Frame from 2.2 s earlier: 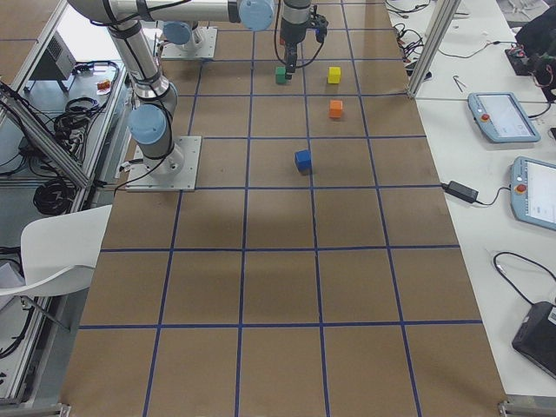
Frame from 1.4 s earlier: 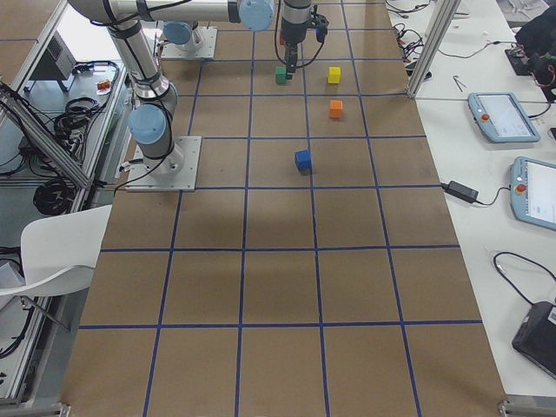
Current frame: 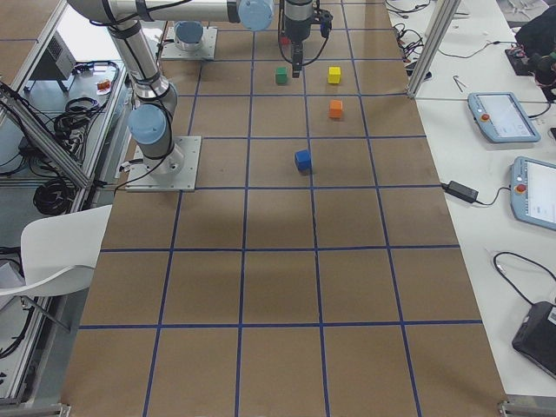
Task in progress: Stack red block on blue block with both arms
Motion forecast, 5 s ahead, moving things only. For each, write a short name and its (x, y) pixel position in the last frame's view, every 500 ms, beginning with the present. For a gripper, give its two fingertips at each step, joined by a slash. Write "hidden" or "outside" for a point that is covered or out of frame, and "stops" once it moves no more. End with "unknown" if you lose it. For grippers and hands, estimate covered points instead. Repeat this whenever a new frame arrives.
red block: (286, 38) (288, 34) (293, 48) (297, 64) (302, 77) (306, 88) stops
robot's left gripper: (281, 29)/(281, 38) (283, 34)/(283, 40) (295, 38)/(295, 44) (297, 61)/(296, 68) (306, 76)/(305, 83) (306, 84)/(305, 92) (315, 54)/(314, 65) (308, 6)/(308, 15) outside outside outside
robot's right gripper: (295, 59)/(296, 77) (294, 61)/(295, 78) (292, 62)/(294, 80) (290, 64)/(291, 82) (289, 64)/(291, 82) (290, 65)/(291, 82) (291, 67)/(292, 85) (300, 72)/(300, 89) (310, 72)/(309, 88) stops

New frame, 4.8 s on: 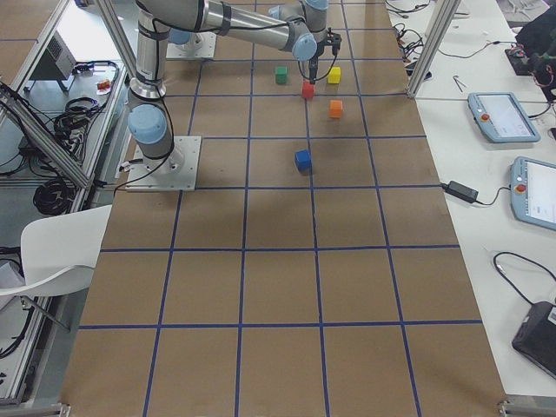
red block: (308, 90) (308, 90) (308, 90) (308, 90) (308, 90) (312, 85) (319, 87) (321, 97) (319, 110) (315, 125) (311, 142)
robot's right gripper: (312, 69)/(311, 84) (313, 75)/(311, 89) (310, 77)/(308, 92) (308, 81)/(306, 96) (307, 86)/(306, 96) (311, 82)/(310, 91) (320, 83)/(318, 92) (321, 91)/(320, 101) (317, 108)/(320, 119) (313, 127)/(318, 138) (309, 140)/(313, 150)

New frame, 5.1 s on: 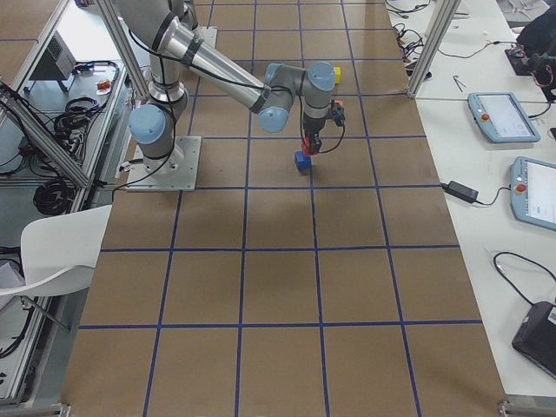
robot's right gripper: (308, 142)/(311, 152) (304, 144)/(308, 155) (302, 145)/(305, 156) (301, 145)/(304, 156) (300, 146)/(303, 157) (300, 146)/(304, 157) (300, 146)/(304, 157) (301, 145)/(305, 158) (303, 139)/(309, 155) (302, 111)/(306, 130) (303, 83)/(305, 102)

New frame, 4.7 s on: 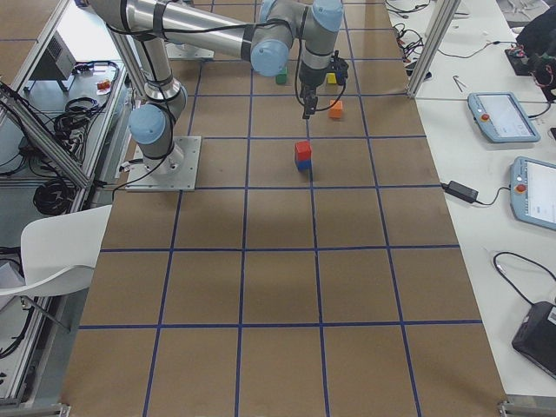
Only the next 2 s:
robot's right gripper: (303, 98)/(306, 117) (301, 77)/(304, 94) (299, 72)/(301, 89) stops

